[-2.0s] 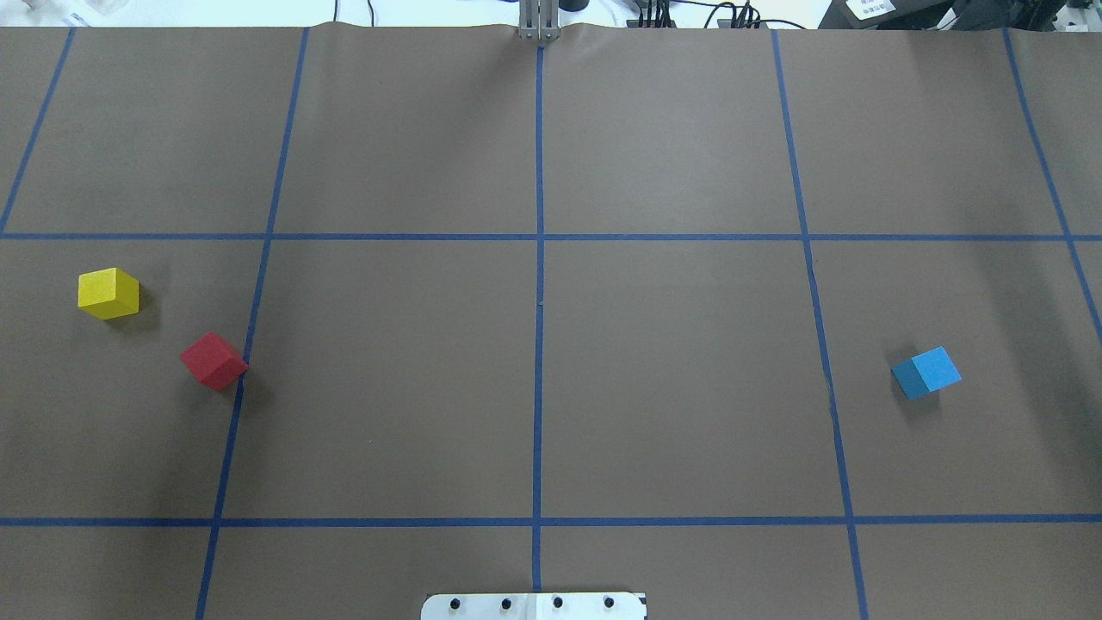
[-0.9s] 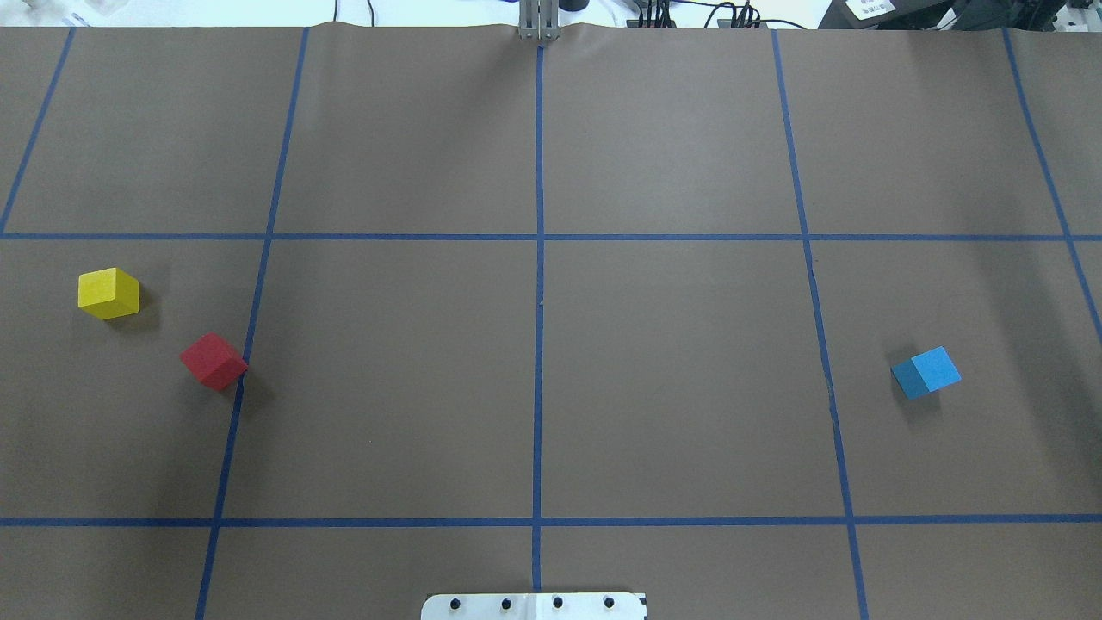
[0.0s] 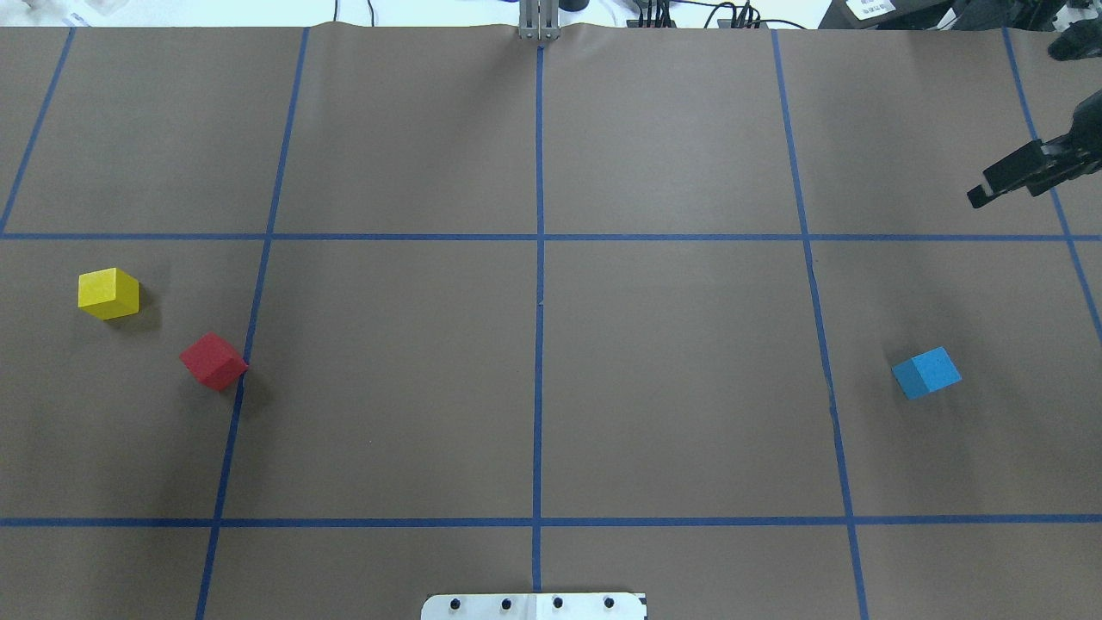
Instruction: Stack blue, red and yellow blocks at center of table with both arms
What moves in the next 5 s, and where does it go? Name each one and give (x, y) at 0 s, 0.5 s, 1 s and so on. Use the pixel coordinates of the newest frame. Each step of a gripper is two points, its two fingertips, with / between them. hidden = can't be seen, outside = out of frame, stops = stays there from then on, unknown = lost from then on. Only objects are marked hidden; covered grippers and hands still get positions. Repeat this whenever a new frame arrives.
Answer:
blue block: (926, 372) (926, 372) (926, 372) (926, 372) (901, 349) (851, 305) (796, 266) (698, 276) (600, 287) (539, 299) (530, 307)
robot's right gripper: (973, 204)/(1028, 192) (913, 293)/(966, 277) (892, 342)/(946, 328) (902, 373)/(957, 359) (908, 379)/(956, 366) (902, 362)/(933, 354) (776, 265)/(812, 260) (620, 247)/(657, 243) (537, 277)/(573, 275) (522, 300)/(558, 298) (506, 301)/(560, 301)

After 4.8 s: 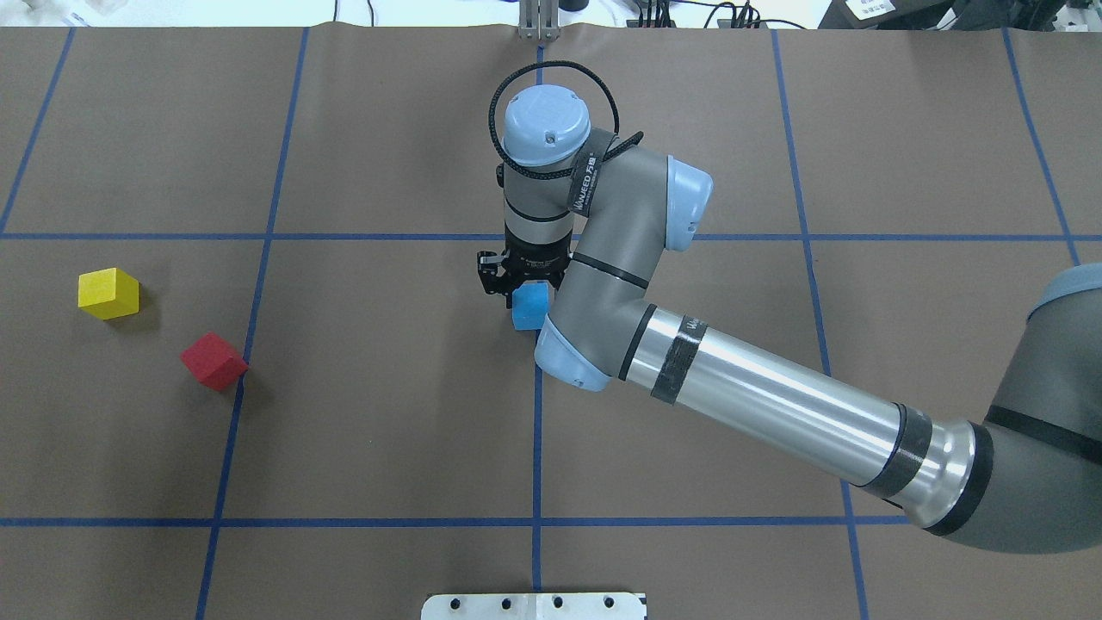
red block: (214, 362) (214, 362) (214, 362) (214, 362) (214, 362) (214, 362) (214, 362) (214, 362) (217, 363) (219, 363) (235, 353)
robot's left gripper: outside outside outside (57, 286)/(132, 268) (133, 332)/(201, 301) (163, 361)/(228, 327) (181, 358)/(244, 326) (180, 360)/(243, 328) (184, 367)/(243, 337) (201, 364)/(238, 346) (244, 339)/(284, 324)
robot's right gripper: (515, 303)/(556, 301) (497, 288)/(561, 289) (594, 217)/(659, 220) (739, 184)/(803, 177) (817, 181)/(878, 168) (827, 181)/(887, 168) stops

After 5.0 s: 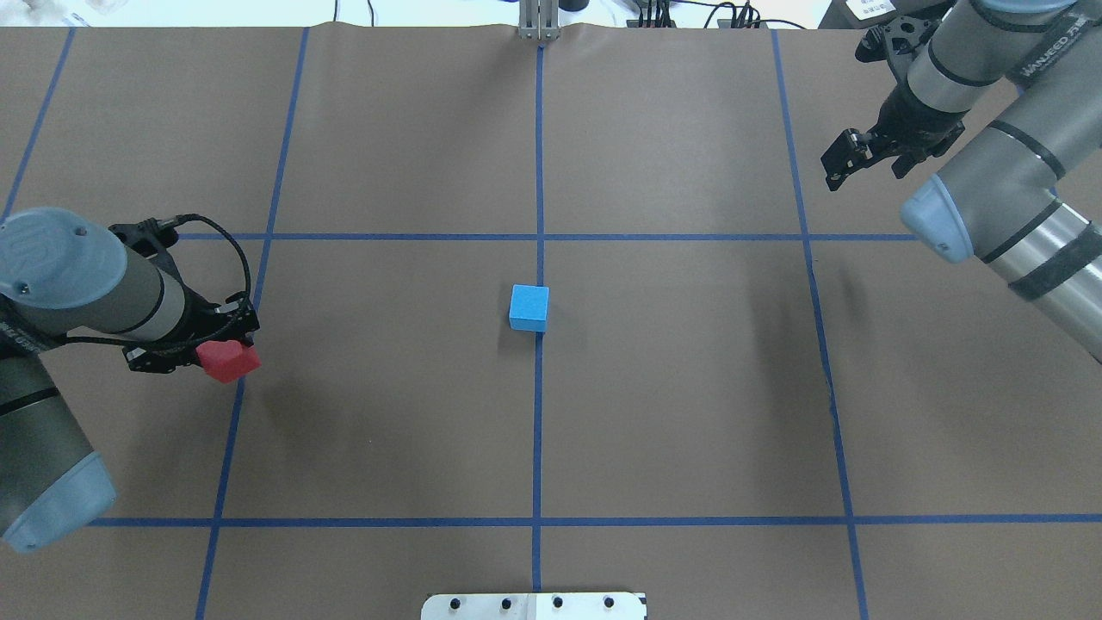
red block: (226, 356) (367, 303) (459, 291) (514, 284) (523, 291) (527, 296) stops
robot's left gripper: (239, 342)/(278, 326) (344, 296)/(387, 291) (451, 283)/(490, 284) (498, 279)/(536, 281) (507, 289)/(544, 292) (508, 291)/(546, 293) (501, 294)/(562, 298) (492, 278)/(560, 282) (371, 220)/(444, 220) (188, 201)/(263, 200) (68, 238)/(142, 236)

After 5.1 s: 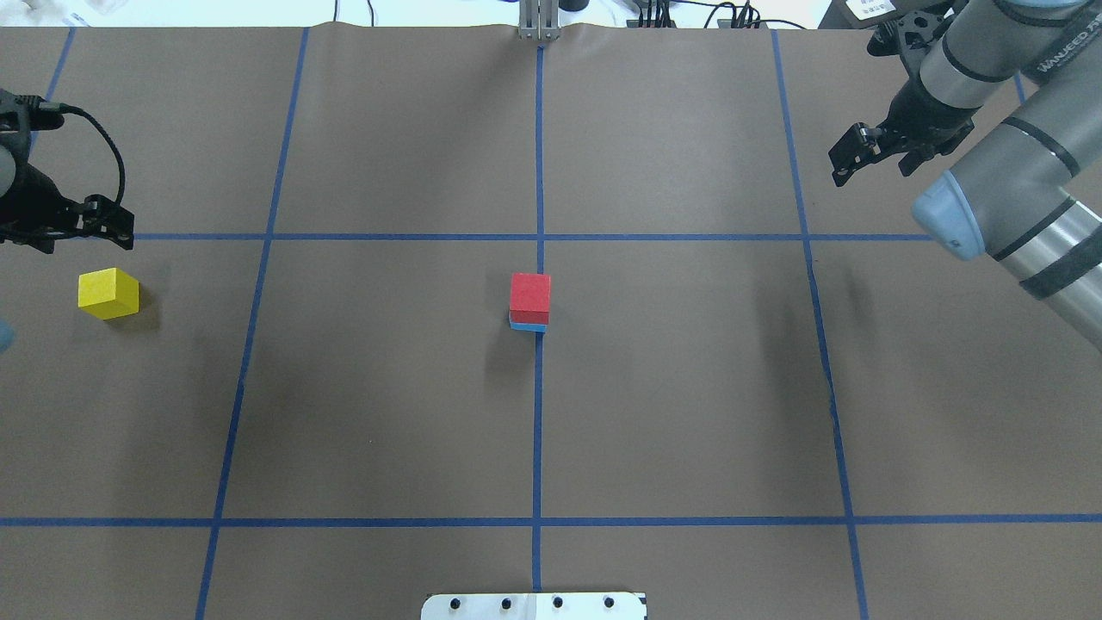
yellow block: (108, 293) (108, 293) (108, 293) (108, 293) (107, 293) (106, 294) (105, 294) (107, 294) (110, 293) (125, 276) (265, 235)
robot's left gripper: (56, 245)/(130, 243) (49, 259)/(118, 255) (47, 266)/(115, 260) (46, 273)/(115, 266) (60, 286)/(127, 281) (67, 294)/(131, 290) (71, 294)/(134, 290) (76, 304)/(139, 300) (91, 305)/(134, 302) (104, 293)/(144, 291) (245, 233)/(290, 233)

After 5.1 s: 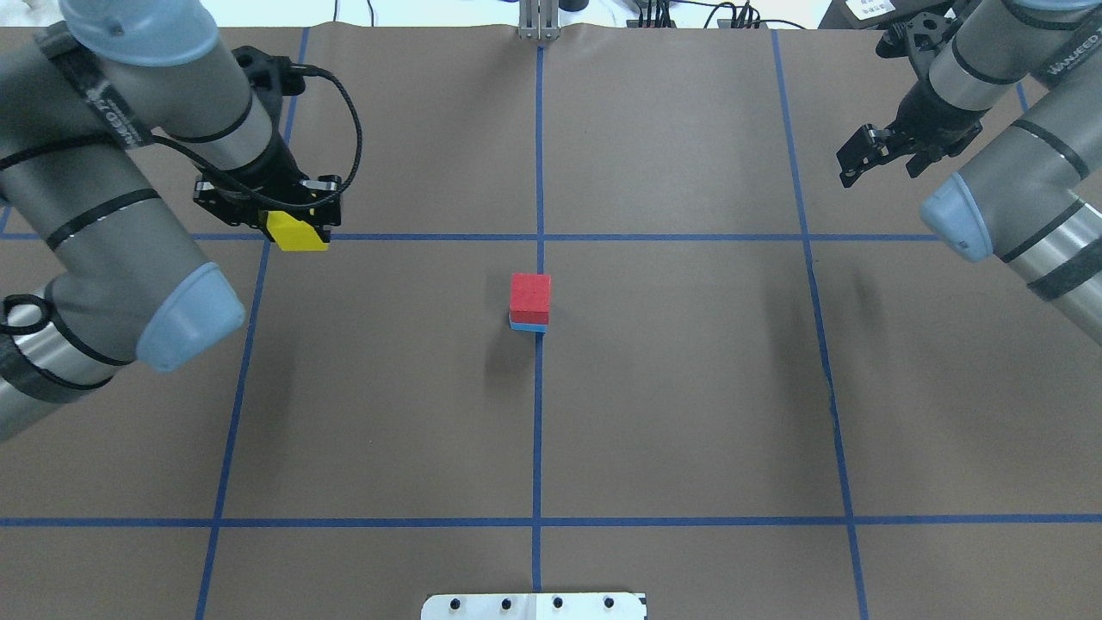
yellow block: (296, 226) (444, 246) (512, 251) (531, 262) (534, 272) (529, 275) stops
robot's left gripper: (279, 235)/(324, 235) (428, 254)/(472, 257) (501, 262)/(544, 263) (510, 272)/(552, 274) (512, 282)/(553, 284) (509, 286)/(550, 288) (504, 289)/(545, 291) (505, 290)/(546, 292) (506, 293)/(547, 295) (507, 293)/(548, 295) (499, 293)/(561, 291)

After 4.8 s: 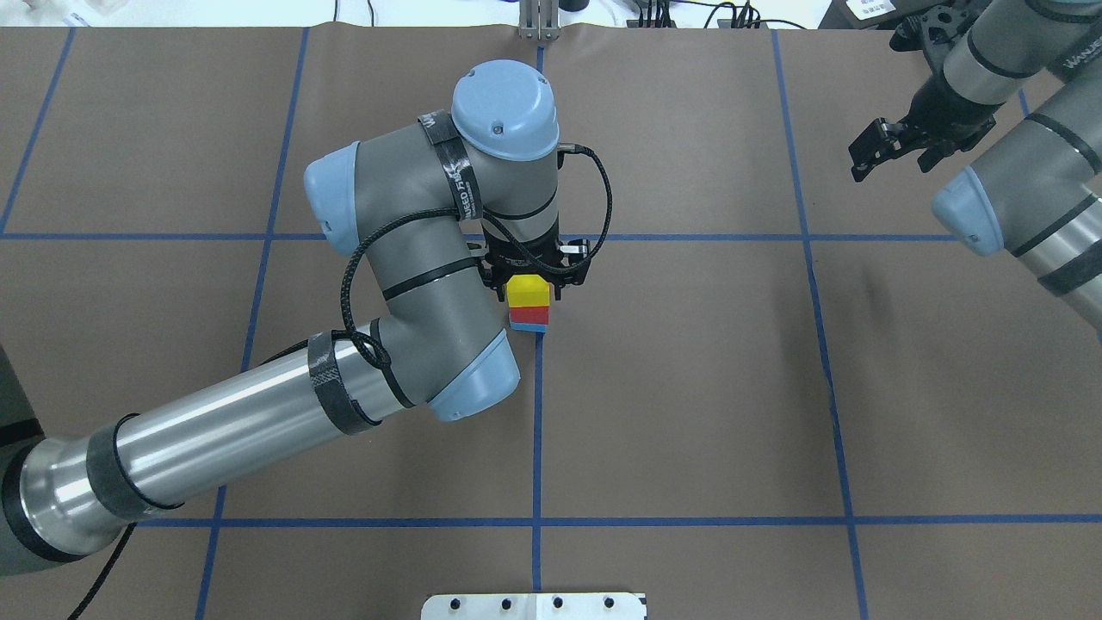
robot's left gripper: (506, 294)/(553, 293) (494, 293)/(563, 291) (430, 268)/(508, 270) (182, 204)/(264, 219) outside/(18, 168) outside outside outside outside stops
robot's right gripper: (857, 177)/(919, 167) (859, 176)/(920, 166) (867, 167)/(929, 157) (889, 155)/(953, 143) (1029, 122)/(1094, 114) outside outside outside outside outside outside

